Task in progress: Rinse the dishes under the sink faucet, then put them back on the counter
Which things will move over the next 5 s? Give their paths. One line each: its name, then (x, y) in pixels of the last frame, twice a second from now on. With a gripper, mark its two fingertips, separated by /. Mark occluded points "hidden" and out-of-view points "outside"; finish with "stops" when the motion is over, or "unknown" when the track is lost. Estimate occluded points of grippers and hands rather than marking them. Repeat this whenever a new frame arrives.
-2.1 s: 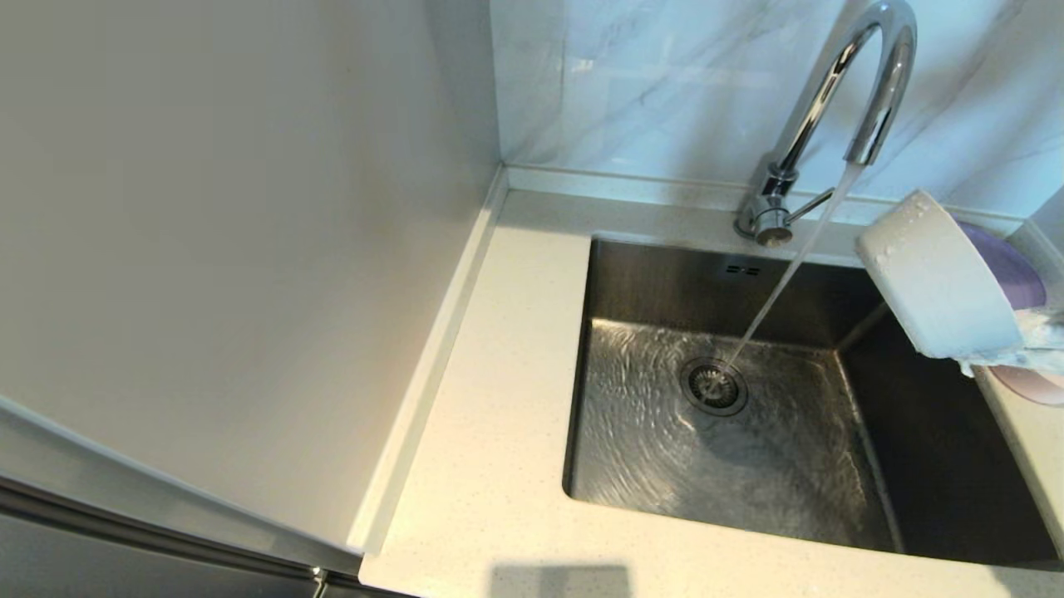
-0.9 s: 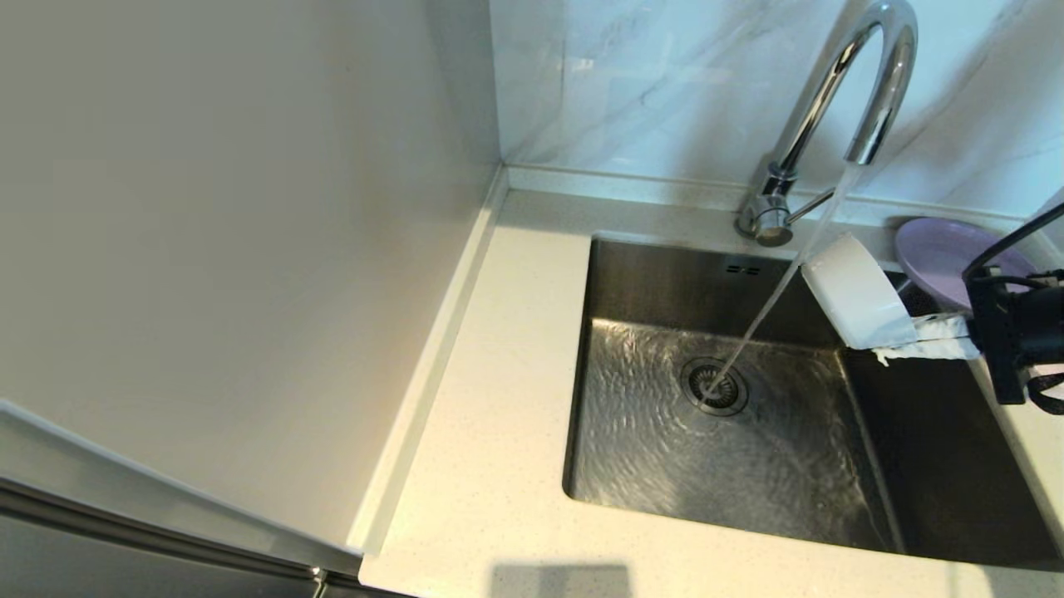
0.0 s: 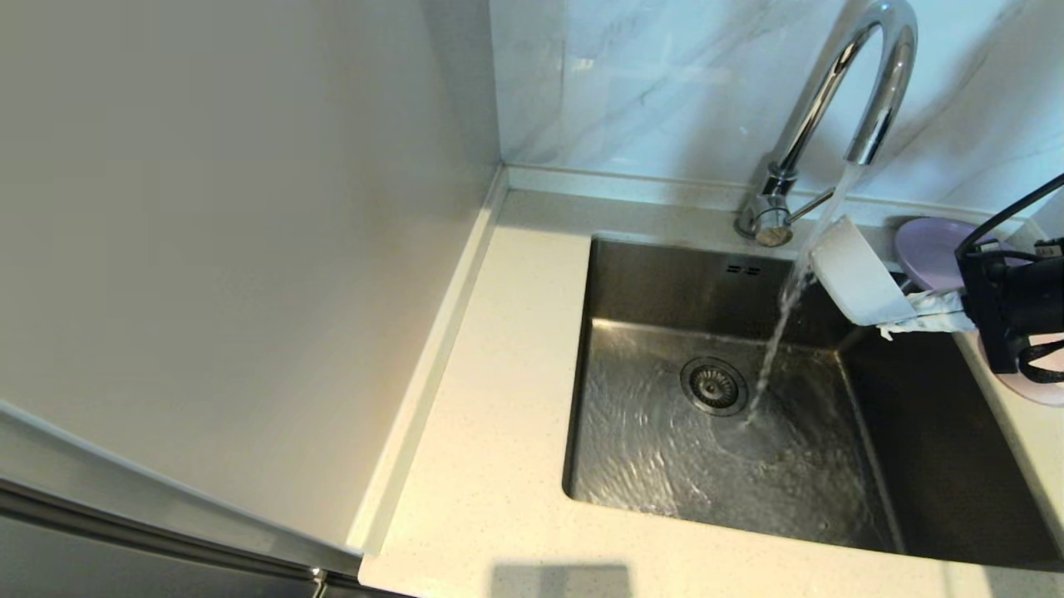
white bowl: (861, 272) (888, 336) (991, 305) (1054, 188) (1057, 208) hidden hidden hidden hidden hidden hidden
robot's right gripper: (884, 324)/(885, 326) (924, 368)/(926, 370) (1043, 346)/(1046, 346) outside outside outside outside outside outside outside outside

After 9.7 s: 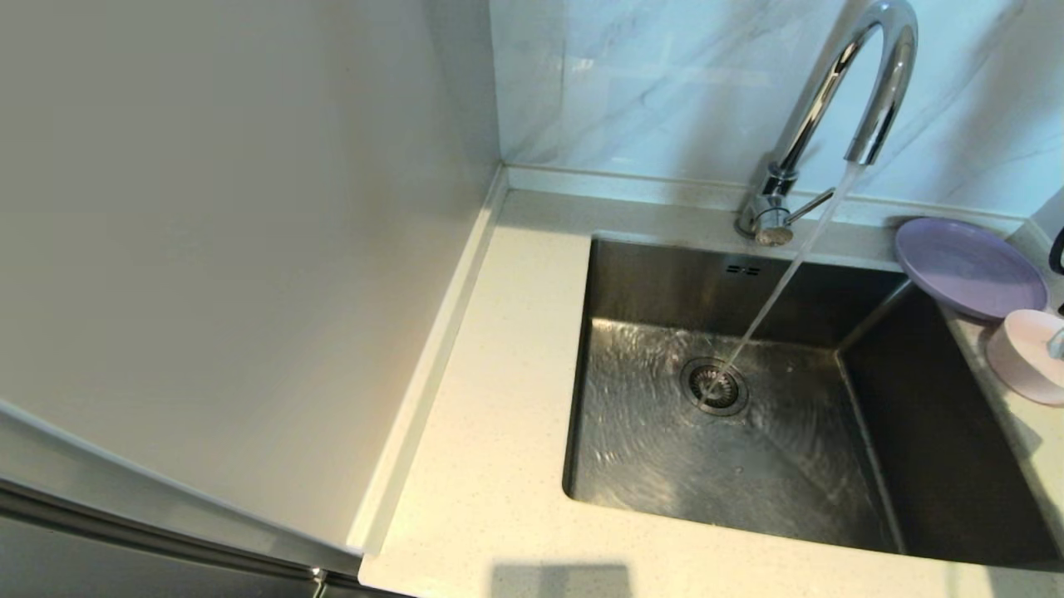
pink bowl: (1037, 355) (1037, 355) (1037, 355) (1037, 355) (1037, 355) (1037, 355) (1037, 355) (1045, 353) (1052, 351) (1049, 351) (1005, 362)
robot's right gripper: outside outside outside outside (1060, 351)/outside (1054, 359)/outside (1062, 388)/outside outside outside outside outside

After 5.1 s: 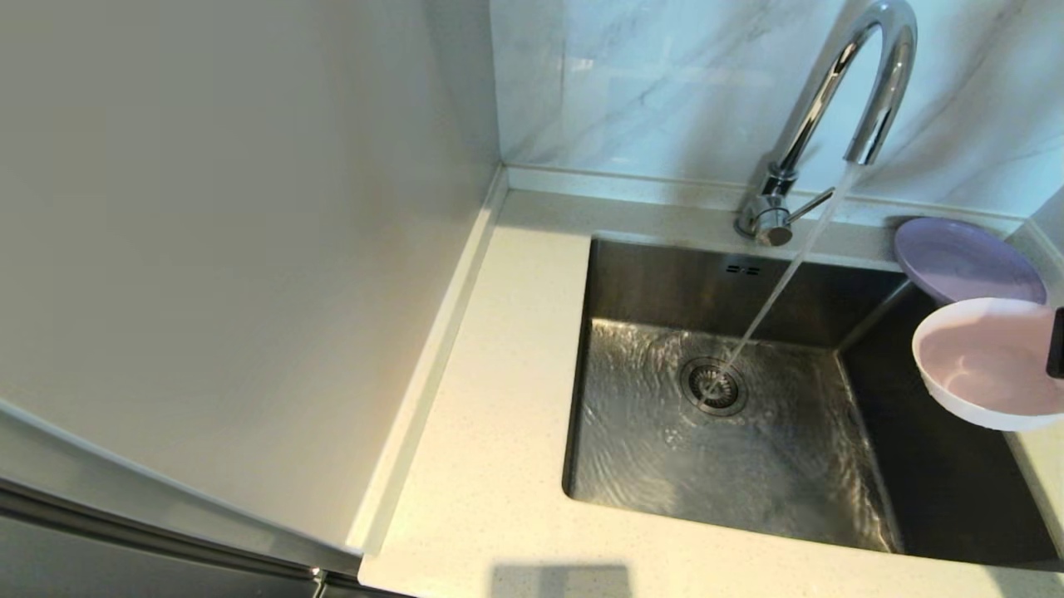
pink bowl: (999, 364) (943, 334) (887, 305) (839, 279) (898, 299) (957, 319) (1027, 229) (1049, 103) (1042, 174) hidden hidden
robot's right gripper: outside (1002, 309)/(1008, 310) (926, 284)/(930, 284) (899, 277)/(904, 278) (896, 281)/(900, 282) (1024, 312)/(1030, 312) outside outside outside outside outside

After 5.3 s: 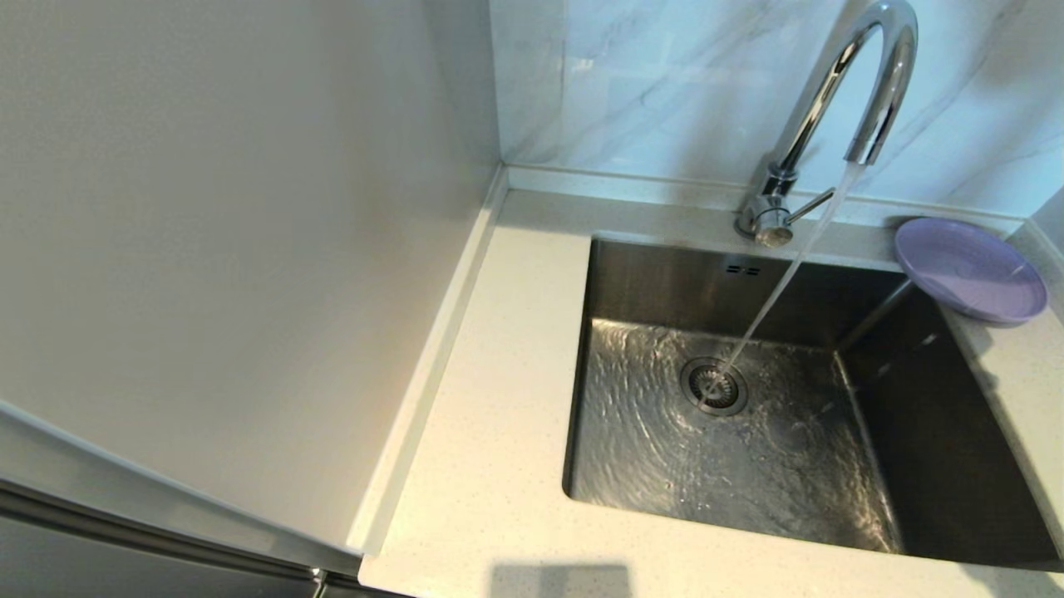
pink bowl: hidden (1059, 224) (1018, 265) (968, 266) (908, 320) (879, 322) (869, 289) (876, 273) (927, 282) (977, 290) hidden
robot's right gripper: outside outside outside (966, 316)/(968, 321) (910, 391)/(912, 396) (892, 363)/(895, 367) (885, 335)/(886, 339) (872, 320)/(874, 323) (921, 334)/(923, 337) (1000, 335)/(1005, 336) outside

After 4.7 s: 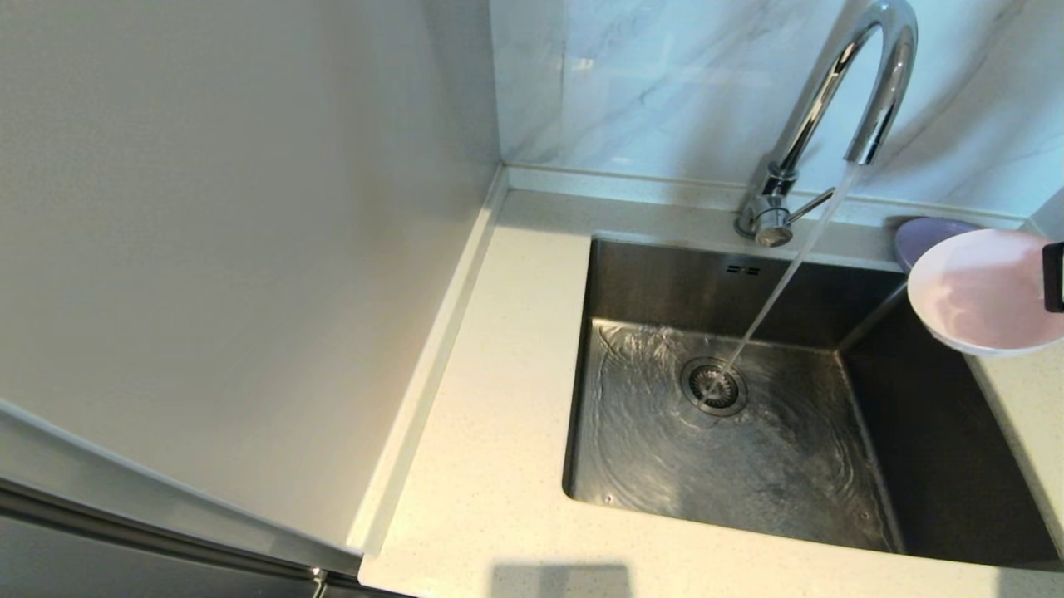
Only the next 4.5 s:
pink bowl: (994, 292) hidden hidden hidden (1062, 187) (1062, 301) hidden hidden hidden (1061, 372)
robot's right gripper: (1051, 287)/(1056, 287) outside outside outside outside outside outside outside outside outside

